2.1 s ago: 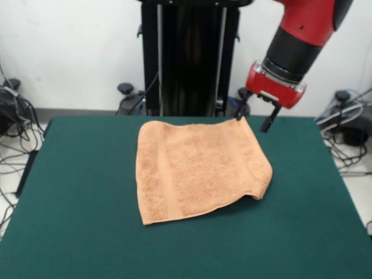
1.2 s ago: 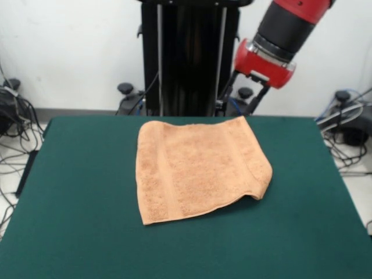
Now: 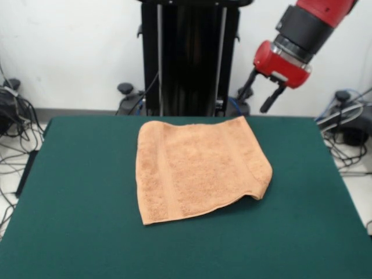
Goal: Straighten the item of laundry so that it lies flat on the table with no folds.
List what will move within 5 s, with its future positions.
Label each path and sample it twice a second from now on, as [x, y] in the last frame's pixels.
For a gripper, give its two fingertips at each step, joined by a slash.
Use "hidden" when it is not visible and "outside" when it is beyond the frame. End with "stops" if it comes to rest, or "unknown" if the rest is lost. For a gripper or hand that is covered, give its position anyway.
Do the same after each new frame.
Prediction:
gripper: [260, 112]/[244, 105] [254, 121]/[238, 114] [256, 131]/[241, 124] [269, 144]/[254, 137] [264, 148]/[249, 141] [268, 155]/[253, 148] [280, 173]/[264, 165] [290, 187]/[274, 179] [284, 188]/[268, 180] [285, 190]/[270, 182] [282, 193]/[266, 185]

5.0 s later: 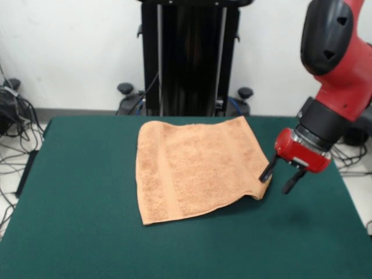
gripper: [282, 192]/[266, 185] [272, 191]/[255, 183] [268, 188]/[253, 180] [270, 189]/[255, 180] [271, 189]/[255, 181] [272, 190]/[256, 182] [271, 194]/[255, 186] [269, 197]/[253, 189] [267, 195]/[252, 188] [264, 195]/[248, 188] [266, 196]/[251, 189]

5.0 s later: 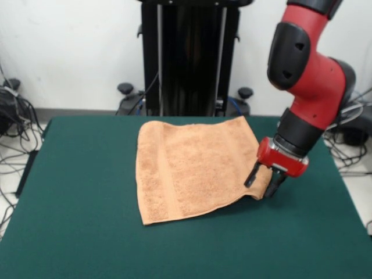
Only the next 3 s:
gripper: [266, 196]/[251, 189] [264, 196]/[249, 189] [259, 200]/[243, 193] [258, 204]/[241, 197] [258, 204]/[242, 197] [250, 196]/[234, 188] [246, 186]/[231, 176]

